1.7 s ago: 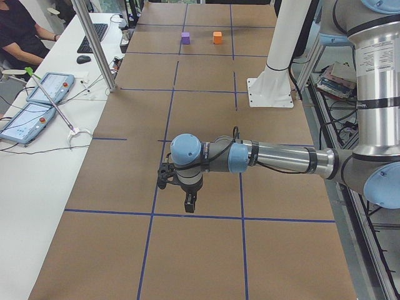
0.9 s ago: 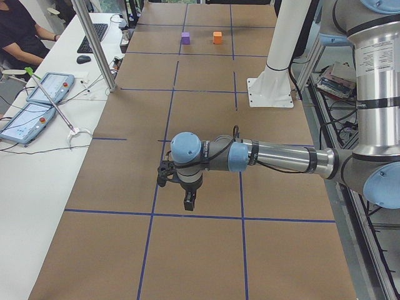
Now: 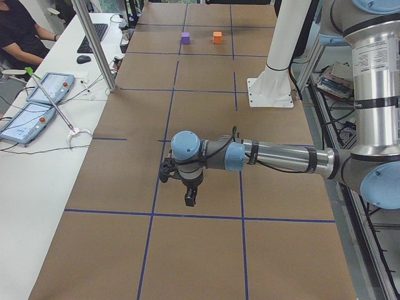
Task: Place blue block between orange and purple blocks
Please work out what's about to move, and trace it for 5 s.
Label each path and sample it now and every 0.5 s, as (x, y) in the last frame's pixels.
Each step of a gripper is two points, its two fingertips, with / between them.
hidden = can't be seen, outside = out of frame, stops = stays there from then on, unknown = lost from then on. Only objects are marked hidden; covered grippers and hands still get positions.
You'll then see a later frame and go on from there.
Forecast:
light blue block: hidden hidden (191, 162) (191, 158) (189, 132) (189, 108) (192, 98) (195, 88) stops
robot's left gripper: (193, 203)/(198, 182) (195, 179)/(197, 161) (192, 168)/(192, 153) (193, 169)/(193, 154) (190, 162)/(191, 152) (190, 110)/(191, 103) (196, 91)/(197, 85) (195, 92)/(197, 86) (193, 92)/(195, 84) (190, 87)/(193, 77) (192, 96)/(195, 85)
robot's right gripper: (209, 3)/outside (209, 5)/(208, 0) (209, 5)/(208, 1) (209, 6)/(208, 1) (209, 6)/(208, 1) (209, 6)/(207, 2) (209, 7)/(208, 3) (209, 9)/(207, 4) (209, 10)/(206, 5) (204, 15)/(202, 12) (196, 39)/(195, 35)

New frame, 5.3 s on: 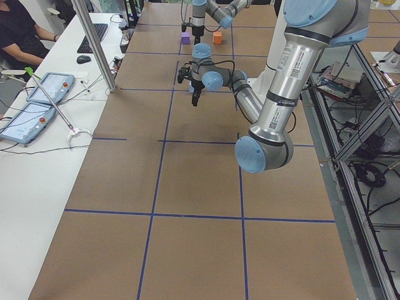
light blue block: (195, 87) hidden hidden hidden hidden (193, 56) (196, 35) (199, 33) (199, 35) stops
robot's left gripper: (195, 106)/(199, 94) (199, 117)/(203, 104) (201, 120)/(204, 107) (201, 120)/(204, 107) (201, 120)/(204, 106) stops
robot's right gripper: (196, 56)/(197, 51) (192, 76)/(194, 69) (193, 86)/(195, 78) (196, 91)/(196, 82) (191, 82)/(192, 76) (193, 58)/(194, 54) (196, 39)/(196, 34) (201, 35)/(201, 31) (201, 37)/(201, 33) (199, 39)/(199, 34) (198, 40)/(199, 35)

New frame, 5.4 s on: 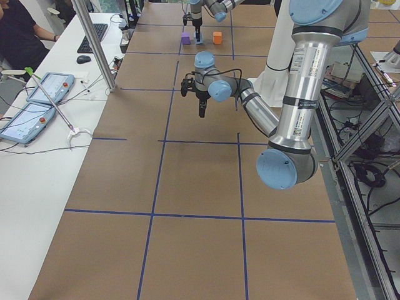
robot's left gripper: (202, 117)/(204, 103) (202, 117)/(204, 104) (202, 123)/(204, 110) (189, 146)/(196, 132) (172, 193)/(183, 175) (172, 205)/(182, 185) (168, 202)/(178, 183) (174, 207)/(183, 187) stops
robot's right gripper: (199, 40)/(199, 35) (199, 40)/(199, 33) (197, 24)/(198, 17) (198, 6)/(198, 0) (201, 1)/outside (202, 1)/outside (202, 3)/outside (202, 4)/outside stops

